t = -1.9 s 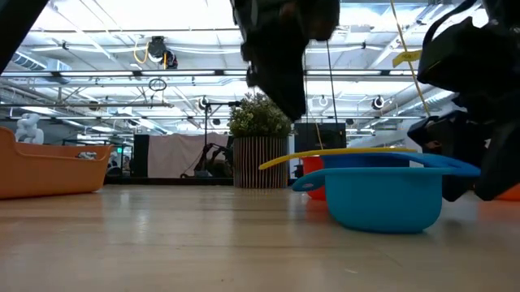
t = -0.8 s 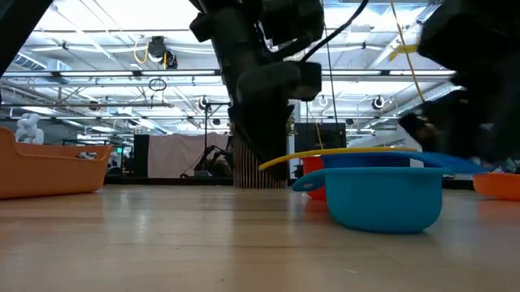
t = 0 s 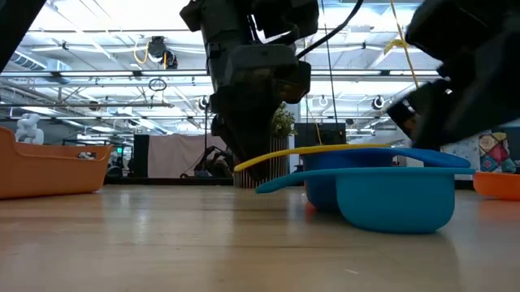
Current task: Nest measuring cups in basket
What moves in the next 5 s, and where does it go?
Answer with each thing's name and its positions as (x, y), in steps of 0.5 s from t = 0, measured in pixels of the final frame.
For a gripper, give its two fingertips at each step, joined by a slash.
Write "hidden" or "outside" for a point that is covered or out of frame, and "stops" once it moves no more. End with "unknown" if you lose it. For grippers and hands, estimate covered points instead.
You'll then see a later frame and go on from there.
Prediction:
teal measuring cup: (382, 196) (382, 196) (382, 196) (382, 196) (382, 196) (367, 196) (349, 195) (334, 194) stops
dark blue measuring cup: (362, 178) (356, 178) (356, 178) (356, 178) (356, 178) (346, 178) (334, 178) (322, 179) (312, 179) (302, 179) (297, 179)
yellow measuring cup: (331, 164) (327, 164) (327, 164) (327, 164) (327, 164) (321, 164) (313, 164) (306, 164) (300, 165) (295, 166) (292, 166)
robot's left gripper: (259, 180)/(264, 177) (255, 181)/(259, 178) (249, 182)/(253, 181) (255, 168)/(259, 166) (228, 166)/(228, 166) (232, 174)/(233, 172) (255, 162)/(257, 159) (261, 158)/(264, 153) (256, 148)/(260, 145) (241, 174)/(244, 175) (247, 180)/(249, 179)
robot's right gripper: (449, 137)/(419, 149) (477, 161)/(442, 167) (465, 140)/(465, 140) (460, 119)/(460, 119) (488, 187)/(488, 187) (455, 209)/(455, 209) (414, 201)/(414, 201) (365, 184)/(365, 184) (373, 201)/(373, 201) (354, 188)/(354, 188) (327, 175)/(327, 175)

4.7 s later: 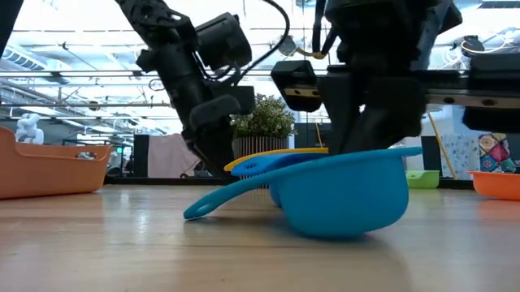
teal measuring cup: (327, 191) (334, 195) (341, 198) (343, 199) (343, 199) (343, 199) (343, 199) (343, 199) (343, 199) (361, 194) (379, 202)
dark blue measuring cup: (297, 179) (297, 179) (297, 179) (291, 179) (283, 179) (276, 179) stops
yellow measuring cup: (292, 166) (291, 167) (290, 167) (284, 168) (277, 169) (272, 170) stops
robot's left gripper: (235, 186)/(237, 185) (244, 182)/(246, 179) (231, 183)/(232, 178) (242, 176)/(244, 169) (229, 131)/(231, 123) (249, 60)/(247, 47) (287, 78)/(285, 71) (306, 110)/(296, 92) (301, 144)/(289, 128) (311, 184)/(305, 175) (336, 158)/(338, 139)
robot's right gripper: (337, 179)/(337, 179) (324, 175)/(324, 175) (294, 167)/(294, 167) (284, 184)/(284, 184) (283, 123)/(283, 123) (360, 126)/(359, 125) (444, 151)/(441, 154) (516, 180)/(508, 186) (465, 110)/(454, 115) (458, 99)/(449, 103) (460, 102)/(450, 105)

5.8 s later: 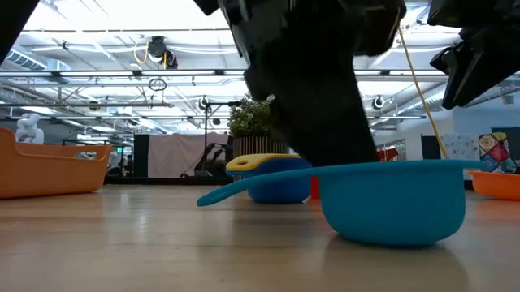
teal measuring cup: (375, 200) (349, 195) (322, 191) (249, 193) (230, 187) (220, 180) (217, 178) (203, 179) (197, 183) (198, 186) (203, 188)
robot's left gripper: (355, 189)/(368, 171) (349, 208)/(356, 204) (331, 213)/(331, 213) (263, 206)/(263, 206) (240, 198)/(240, 199) (229, 189)/(229, 189) (227, 182)/(227, 182) (214, 183)/(213, 183) (217, 182)/(215, 186) (222, 180)/(218, 187) (268, 99)/(270, 97)
robot's right gripper: (457, 103)/(448, 106) (457, 103)/(449, 106) (457, 103)/(449, 106) (456, 102)/(447, 105) (454, 100)/(446, 104) (461, 98)/(453, 102) (480, 119)/(470, 123) (436, 103)/(432, 103) (422, 105)/(424, 102) (394, 112)/(401, 109) (400, 153)/(410, 150)

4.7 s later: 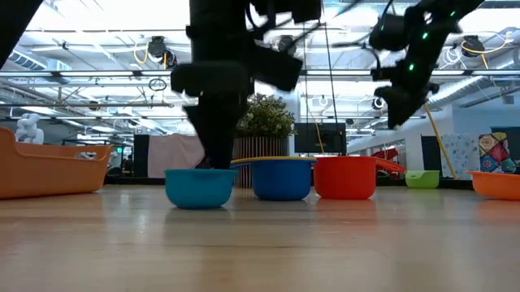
green measuring cup: (422, 179) (422, 179) (422, 179) (395, 179) (357, 179) (359, 179) (359, 179) (354, 181) (361, 180) hidden hidden
robot's left gripper: (225, 170)/(222, 176) (286, 49)/(291, 41) (279, 25)/(285, 15) (263, 19)/(271, 9) (262, 15)/(270, 5) (264, 17)/(270, 9) (268, 24)/(273, 18) (268, 27)/(275, 21) (268, 27)/(275, 20) (268, 27)/(275, 20) (259, 36)/(265, 34)
robot's right gripper: (389, 128)/(398, 125) (399, 157)/(408, 154) (399, 177)/(409, 175) (389, 179)/(397, 179) (339, 166)/(347, 169) (343, 170)/(351, 171) (347, 167)/(355, 166) (348, 195)/(355, 195) (350, 187)/(353, 188) (359, 187)/(358, 187) (347, 106)/(347, 106)

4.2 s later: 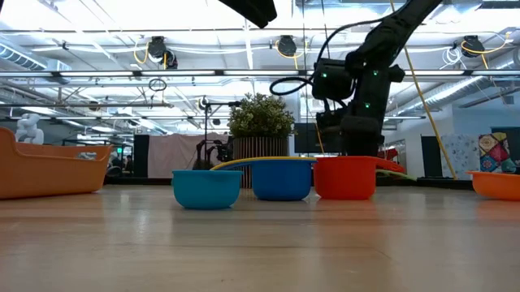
robot's left gripper: (268, 27)/(275, 20) (268, 28)/(274, 21) (264, 39)/(270, 39) outside outside outside outside outside outside outside (289, 33)/(289, 33)
robot's right gripper: (352, 187)/(353, 188) (354, 173)/(354, 173) (362, 8)/(362, 8) outside outside outside outside outside outside outside outside

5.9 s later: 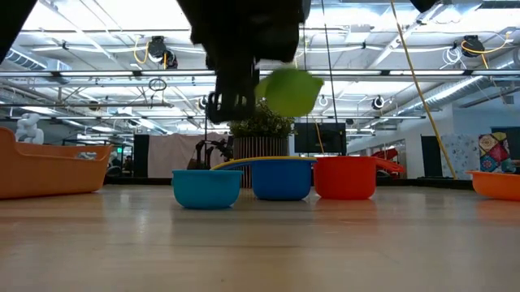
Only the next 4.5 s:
green measuring cup: (288, 92) (284, 111) (271, 144) (270, 149) (270, 154) (269, 148) (266, 165) stops
robot's left gripper: (253, 96)/(253, 96) (247, 112)/(247, 113) (235, 144)/(235, 145) (233, 150)/(233, 152) (232, 146)/(231, 157) (226, 122)/(224, 134) (224, 125)/(224, 136) (217, 127)/(216, 137) (213, 137)/(208, 146) (206, 153)/(194, 158)
robot's right gripper: outside outside outside outside outside outside outside/(389, 7) outside/(388, 11) outside/(385, 2) outside

